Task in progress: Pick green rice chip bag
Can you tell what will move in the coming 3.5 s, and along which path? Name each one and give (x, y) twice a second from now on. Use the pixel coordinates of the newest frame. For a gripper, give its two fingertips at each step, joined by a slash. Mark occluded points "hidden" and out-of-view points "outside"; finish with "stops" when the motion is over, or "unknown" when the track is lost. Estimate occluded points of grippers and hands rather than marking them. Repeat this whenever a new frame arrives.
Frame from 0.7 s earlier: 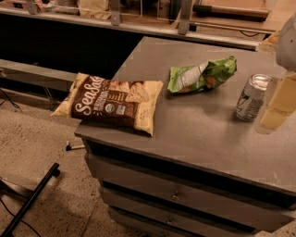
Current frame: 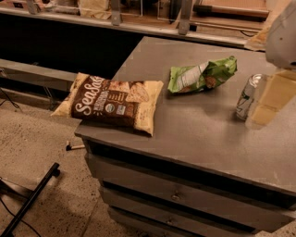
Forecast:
green rice chip bag: (203, 76) (203, 76) (203, 76) (203, 76) (203, 76) (203, 75) (202, 69) (200, 64)
robot gripper: (253, 127)/(246, 45) (225, 117)/(215, 42) (207, 108)/(198, 39) (196, 100)/(191, 44) (192, 96)/(191, 61) (190, 93)/(191, 76) (188, 86)/(189, 74) (186, 81)/(187, 69)

